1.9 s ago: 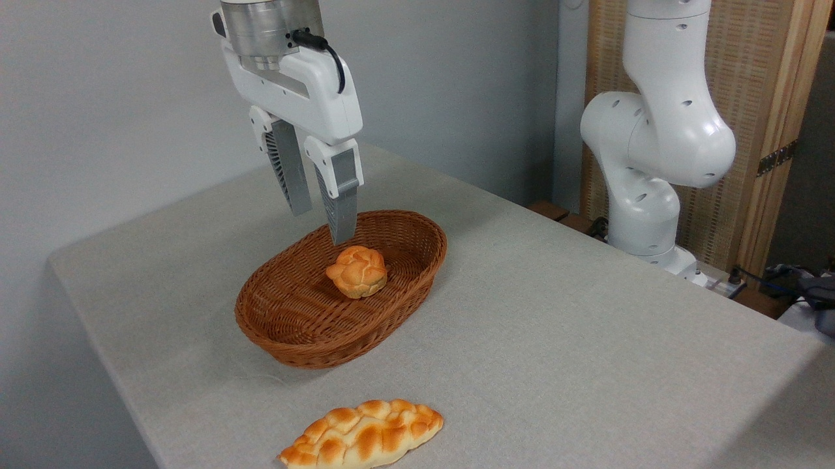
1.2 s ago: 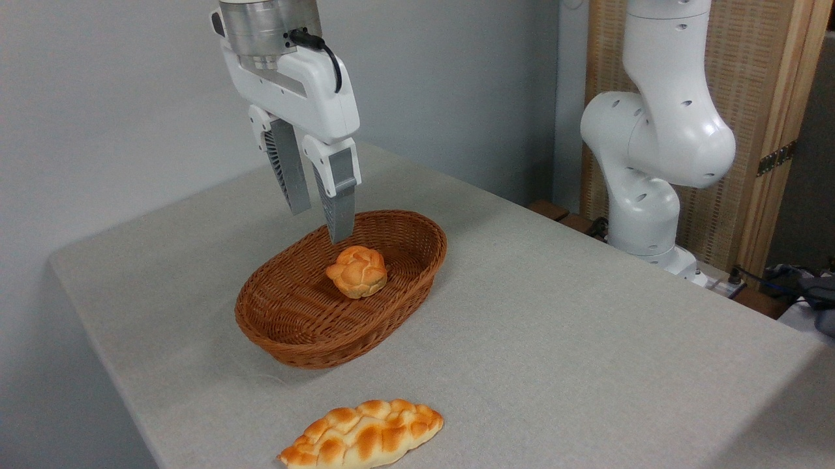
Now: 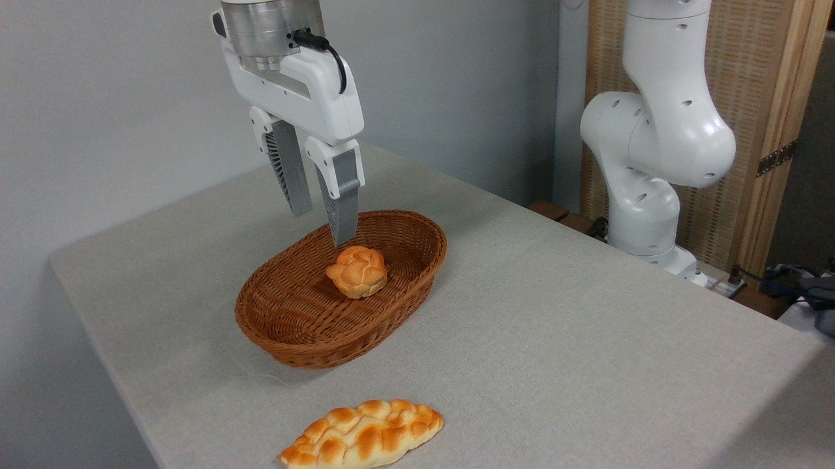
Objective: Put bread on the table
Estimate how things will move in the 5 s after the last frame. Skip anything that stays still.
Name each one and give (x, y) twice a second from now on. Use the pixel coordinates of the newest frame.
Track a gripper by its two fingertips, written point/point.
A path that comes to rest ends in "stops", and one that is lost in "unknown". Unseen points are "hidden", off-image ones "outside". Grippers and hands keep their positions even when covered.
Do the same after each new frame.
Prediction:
robot gripper: (301, 214)/(344, 244) (305, 207)/(348, 236) (342, 195)/(382, 223) (339, 198)/(374, 226) (339, 206)/(369, 234) (341, 216)/(367, 245) (348, 231)/(370, 259) (354, 245)/(367, 274) (356, 253)/(368, 281) (357, 254)/(368, 280) (360, 259)/(365, 271)

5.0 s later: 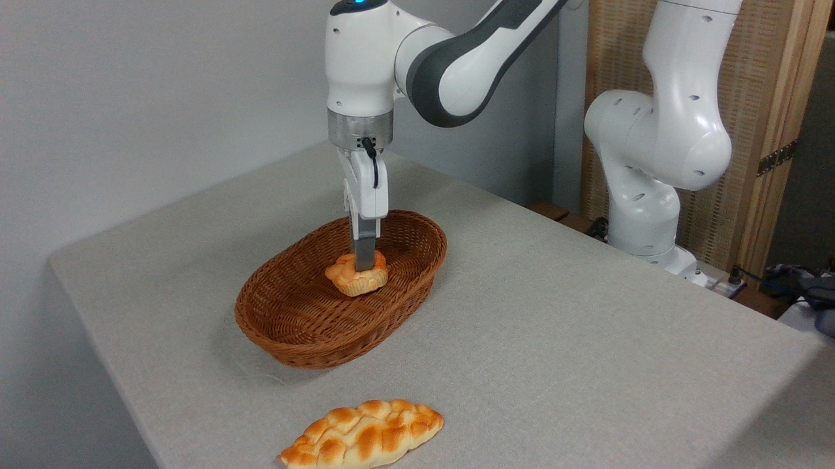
round golden bread roll: (357, 272) (362, 261) (397, 254) (463, 267) (491, 287) (471, 300) (470, 324) (479, 324) stops
robot gripper: (360, 259)/(365, 271) (365, 246)/(371, 258) (398, 237)/(403, 249) (463, 251)/(465, 263) (493, 270)/(491, 284) (475, 283)/(471, 298) (475, 278)/(463, 307) (476, 274)/(463, 313) (459, 262)/(458, 300) (406, 225)/(425, 262) (356, 218)/(389, 250)

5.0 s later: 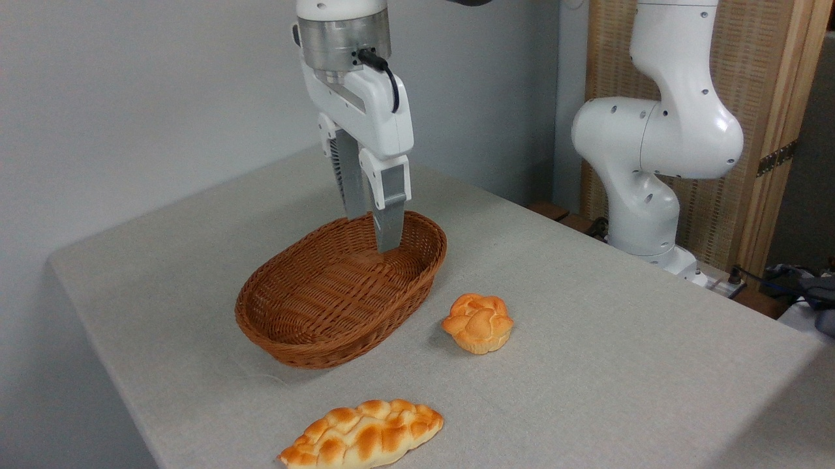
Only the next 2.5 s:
robot gripper: (356, 218)/(389, 250) (326, 221)/(364, 251) (307, 224)/(349, 252) stops

